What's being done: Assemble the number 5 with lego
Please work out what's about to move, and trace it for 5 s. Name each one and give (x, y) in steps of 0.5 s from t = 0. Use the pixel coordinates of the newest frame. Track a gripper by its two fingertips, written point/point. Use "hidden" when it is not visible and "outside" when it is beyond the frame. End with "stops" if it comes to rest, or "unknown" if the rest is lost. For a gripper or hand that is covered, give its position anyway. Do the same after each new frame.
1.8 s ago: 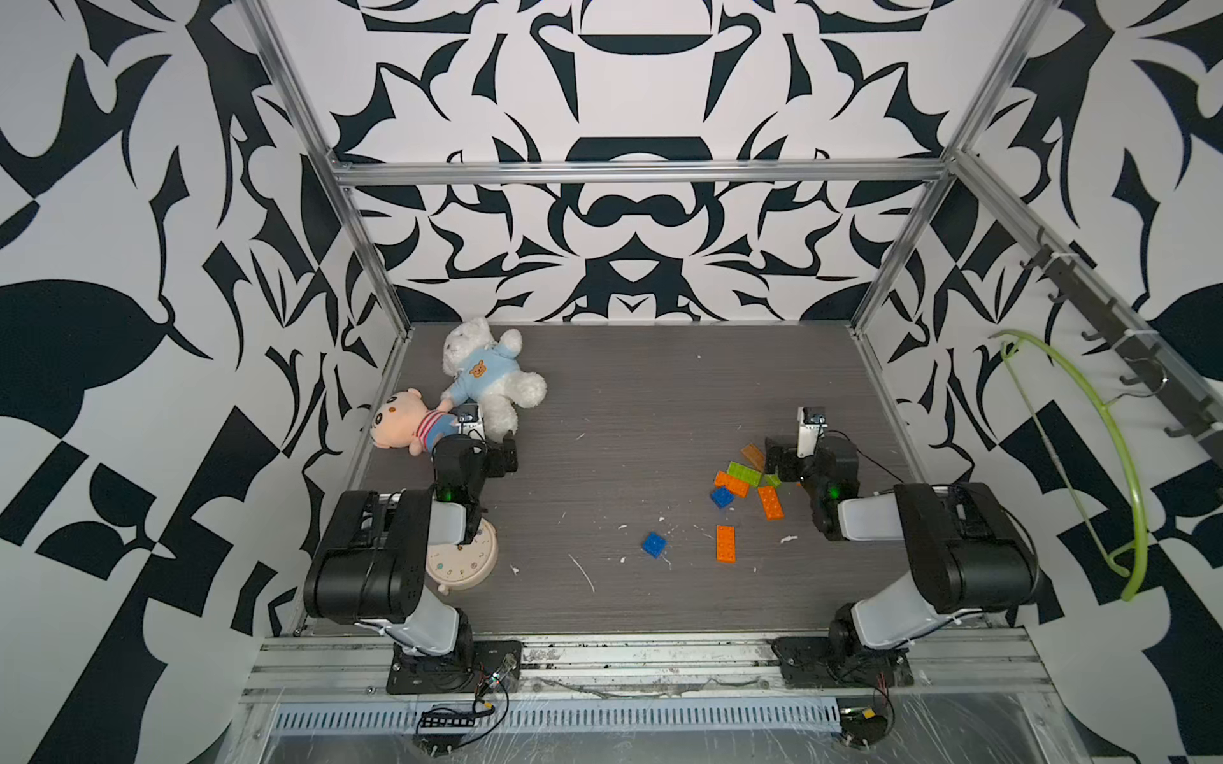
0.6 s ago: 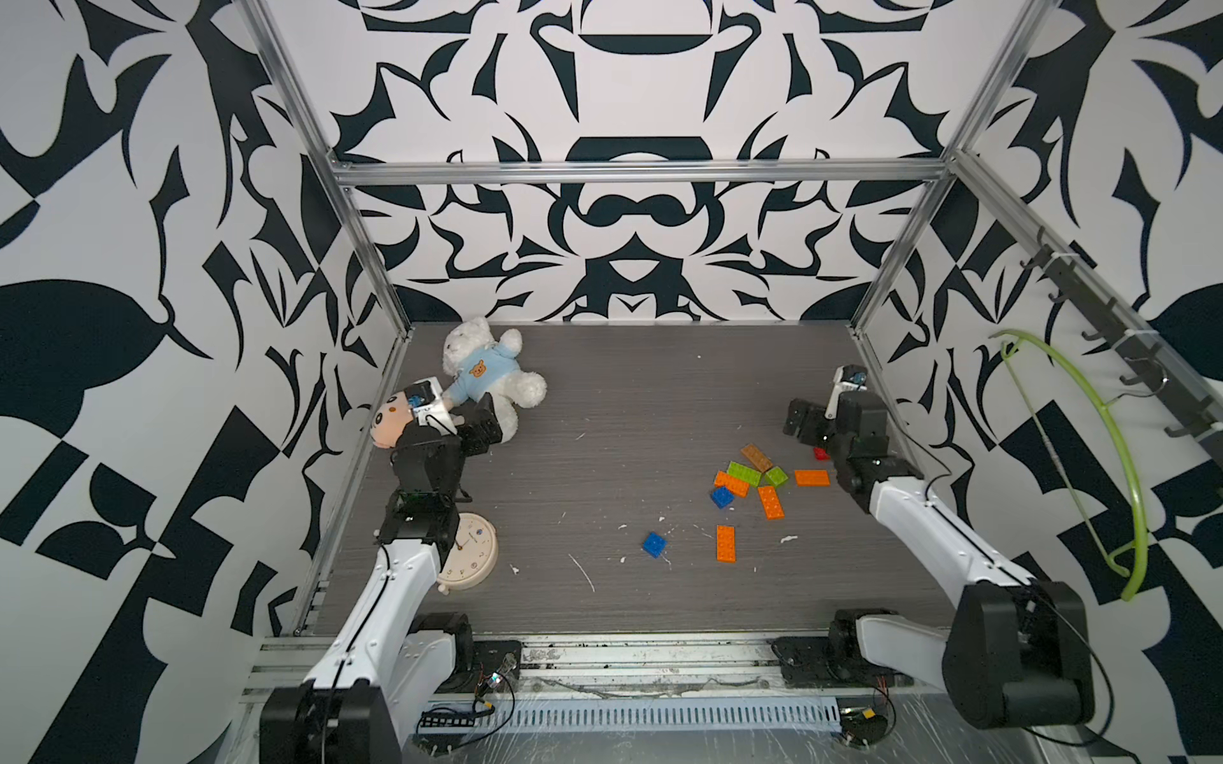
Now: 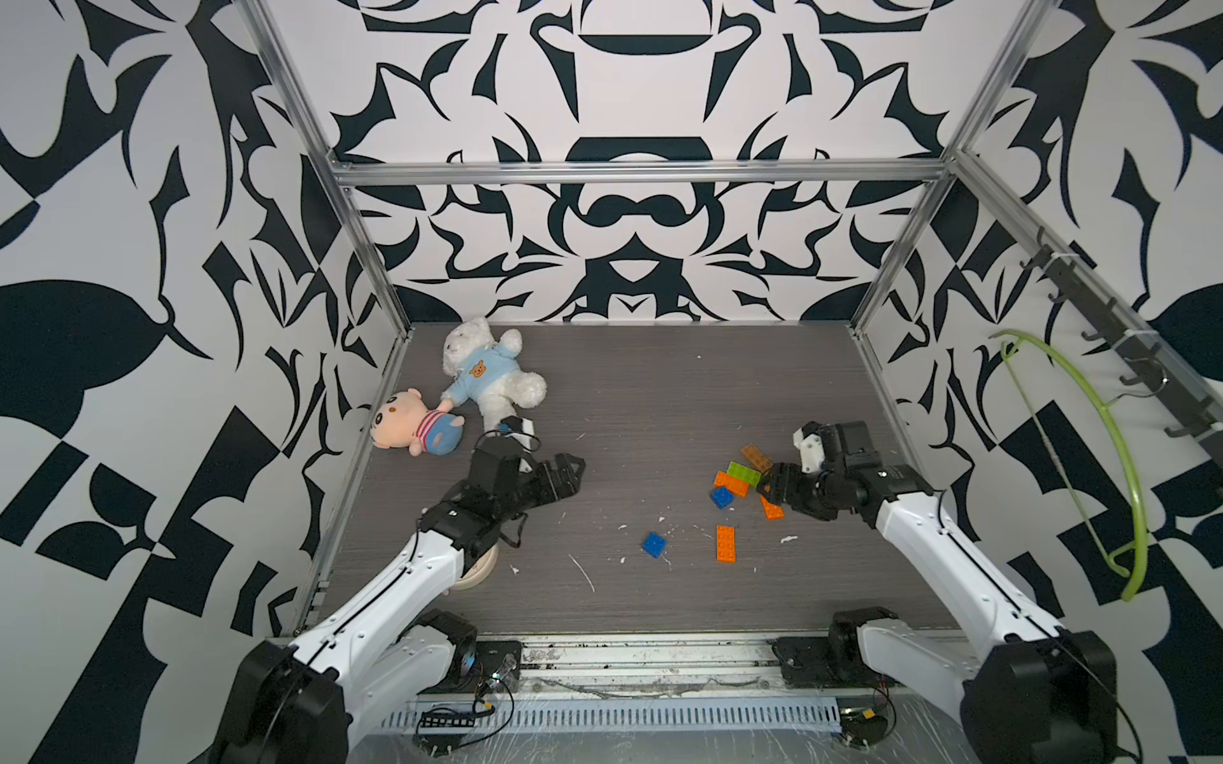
long orange lego brick: (726, 542) (726, 542) (726, 542) (726, 542) (720, 536) (693, 521) (646, 506) stops
robot's left gripper: (543, 474)/(583, 463) (574, 501)/(621, 497) (570, 498)/(617, 493) (569, 495)/(617, 490) (568, 494)/(615, 487) (549, 492)/(596, 478) (499, 508)/(542, 481) (481, 518)/(526, 491) (484, 520)/(531, 495) (486, 518)/(533, 494) (503, 512)/(549, 492)
robot's right gripper: (758, 487)/(786, 498) (721, 538)/(754, 538) (711, 540)/(740, 540) (712, 546)/(737, 546) (717, 547)/(733, 545) (685, 509)/(699, 502) (643, 511)/(650, 496) (642, 521)/(639, 506) (645, 517)/(642, 500) (645, 521)/(642, 496) (640, 497)/(650, 467)

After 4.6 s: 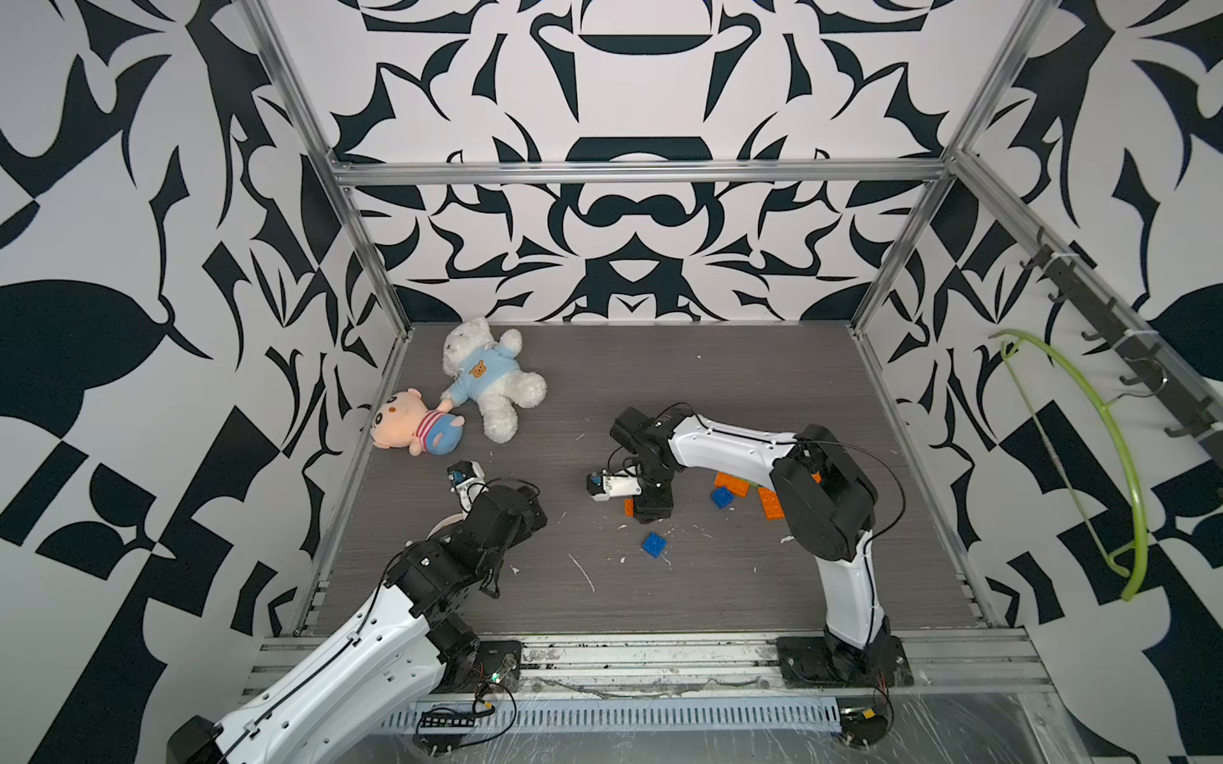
robot's left gripper: (486, 517)/(534, 494) (515, 513)/(561, 494) (545, 525)/(588, 505) (537, 524)/(580, 501) (535, 524)/(578, 501) (535, 526)/(578, 503) (543, 524)/(586, 502) (552, 517)/(595, 496) stops
robot's right gripper: (644, 521)/(641, 493) (638, 484)/(656, 459) (656, 539)/(676, 522) (644, 559)/(660, 539) (648, 555)/(660, 541) (647, 548)/(658, 536) (641, 508)/(656, 503) stops

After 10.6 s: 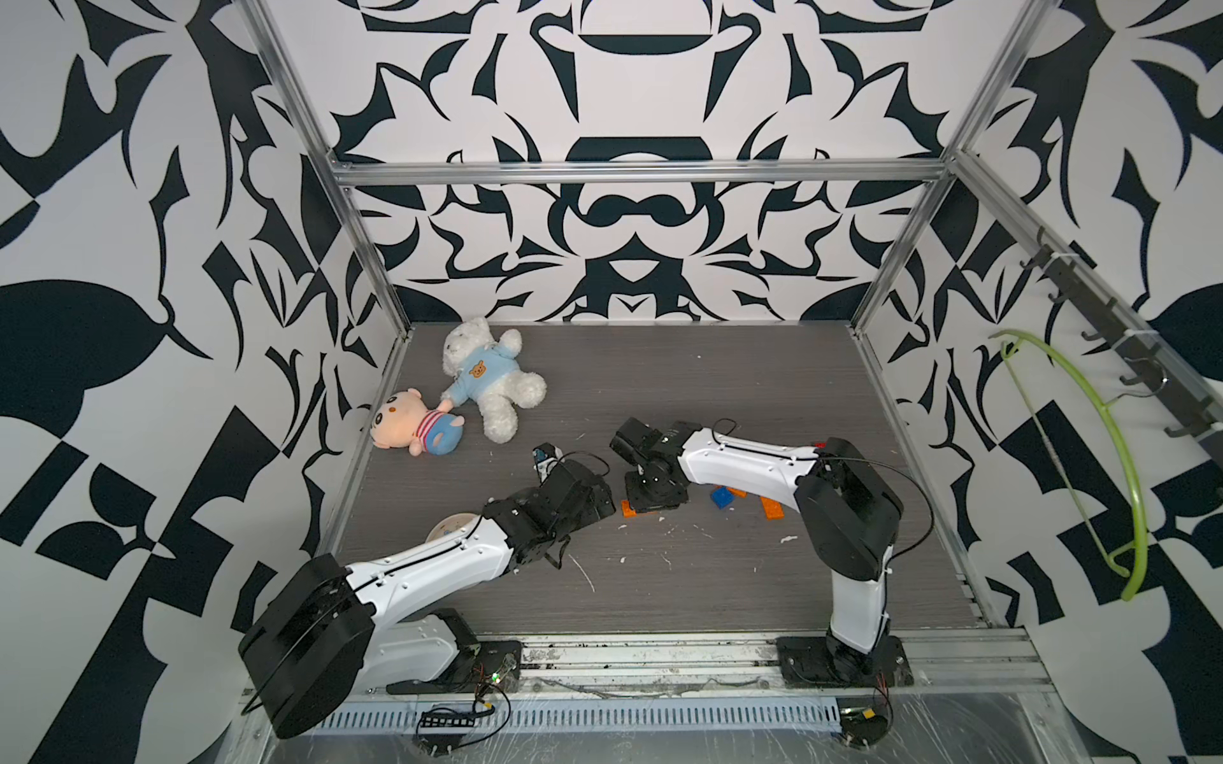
robot's left gripper: (565, 508)/(609, 490) (563, 507)/(606, 488) (563, 506)/(607, 488) (626, 484)/(672, 477) (652, 482)/(698, 476) (652, 483)/(698, 477) (652, 483)/(698, 477) (647, 480)/(693, 473) (598, 499)/(644, 488) (563, 513)/(607, 495) (561, 516)/(606, 498)
robot's right gripper: (639, 505)/(656, 503) (633, 489)/(649, 488) (640, 480)/(668, 481) (717, 478)/(756, 489) (712, 482)/(750, 491) (712, 481)/(750, 490) (713, 482)/(745, 490) (711, 474)/(743, 482) (671, 508)/(703, 506) (646, 535)/(677, 529) (643, 532)/(676, 527)

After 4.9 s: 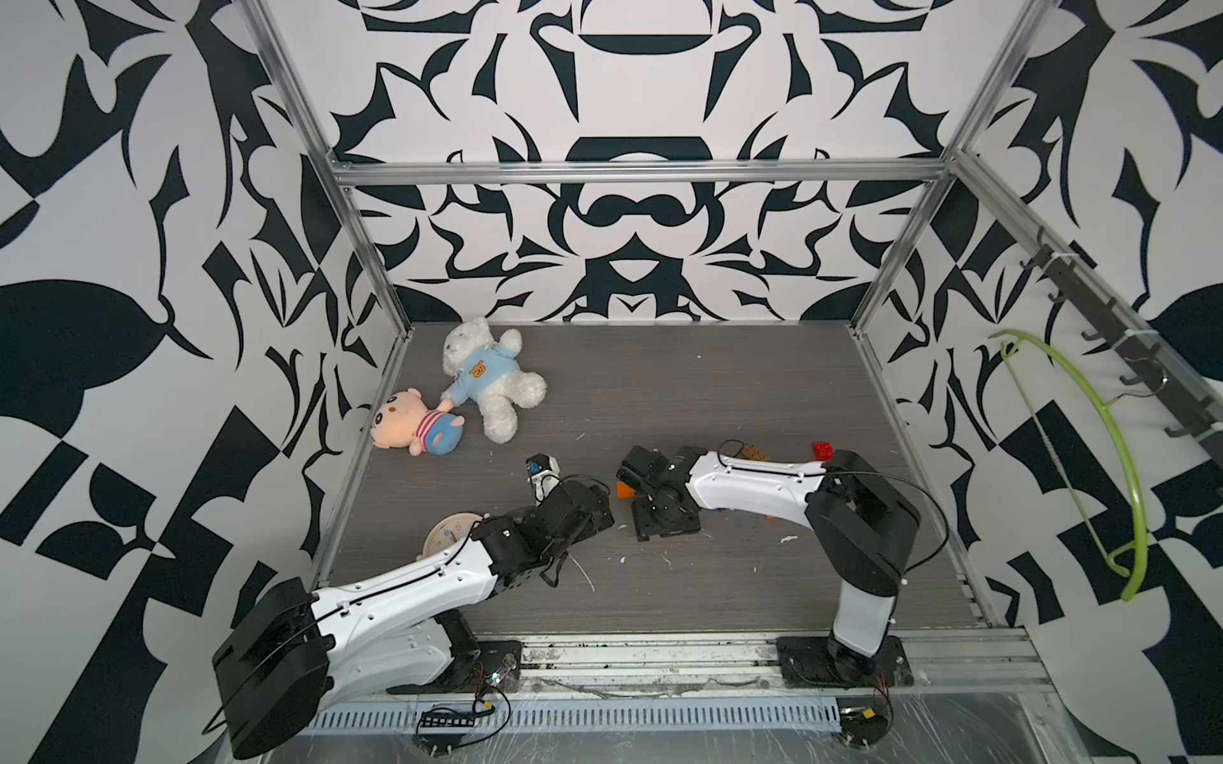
robot's left gripper: (561, 515)/(606, 497) (565, 511)/(611, 494) (567, 513)/(613, 496) (568, 511)/(614, 494) (568, 511)/(614, 495) (612, 493)/(659, 484) (642, 497)/(690, 493) stops
robot's right gripper: (644, 532)/(676, 528) (642, 531)/(678, 526) (645, 523)/(680, 518) (641, 534)/(682, 528) (640, 526)/(689, 518) (702, 483)/(742, 486) (700, 496)/(732, 493) (704, 502)/(725, 498) stops

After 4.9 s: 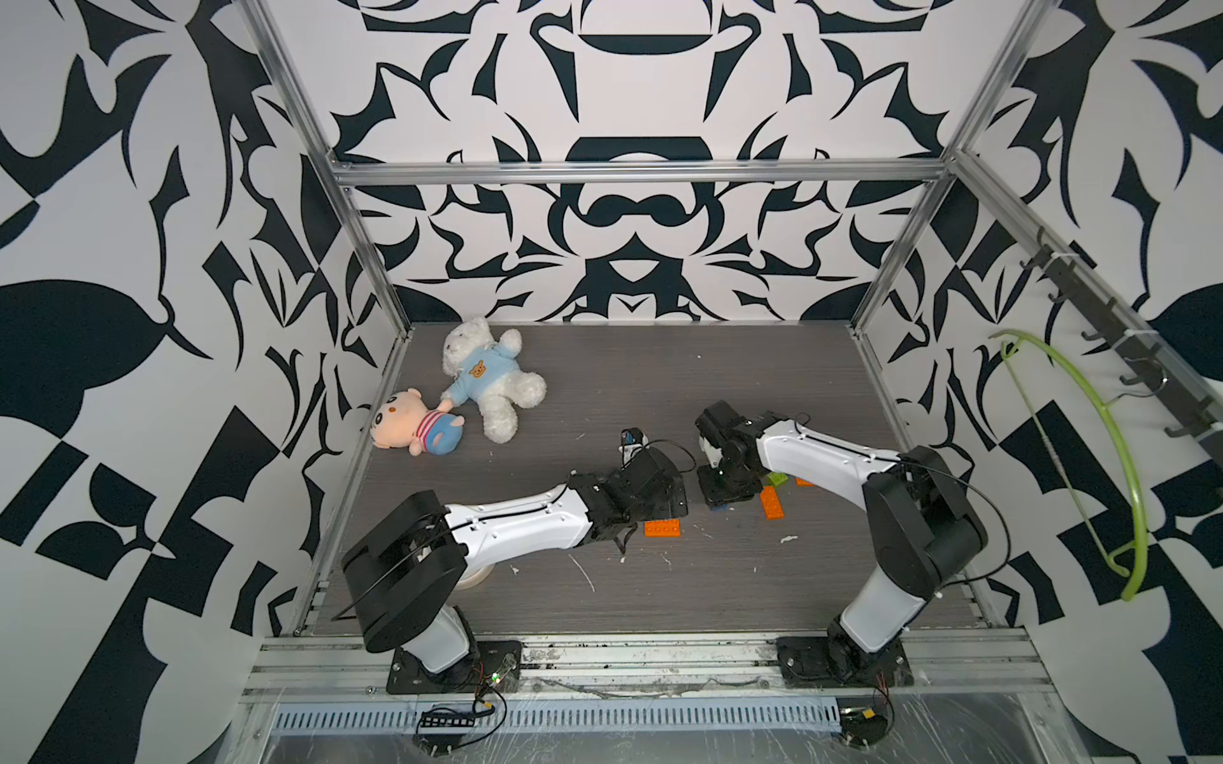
robot's left gripper: (636, 495)/(684, 491) (597, 496)/(645, 484) (565, 505)/(612, 487) stops
robot's right gripper: (708, 502)/(723, 499) (669, 518)/(685, 515) (648, 523)/(665, 522) stops

